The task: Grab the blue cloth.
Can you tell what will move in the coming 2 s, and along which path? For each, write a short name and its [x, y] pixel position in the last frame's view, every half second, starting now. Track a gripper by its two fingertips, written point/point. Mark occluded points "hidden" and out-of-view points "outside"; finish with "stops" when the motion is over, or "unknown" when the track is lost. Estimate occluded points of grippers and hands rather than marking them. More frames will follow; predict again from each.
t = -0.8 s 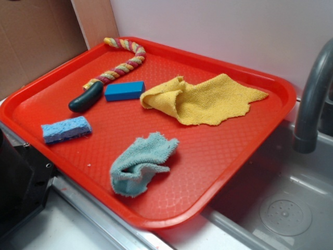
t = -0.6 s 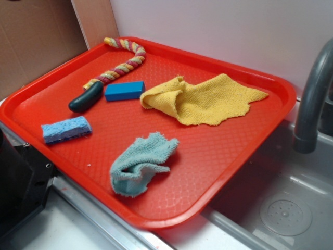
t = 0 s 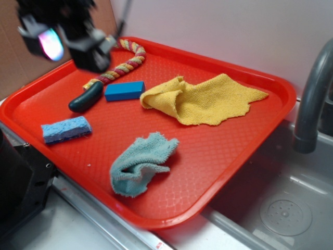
light blue cloth: [142, 164] [141, 163] [135, 161] [104, 106] [85, 73]
robot's right gripper: [59, 62]/[95, 73] [120, 155]/[156, 172] [127, 169]/[149, 181] [110, 142]/[118, 149] [66, 58]/[74, 62]

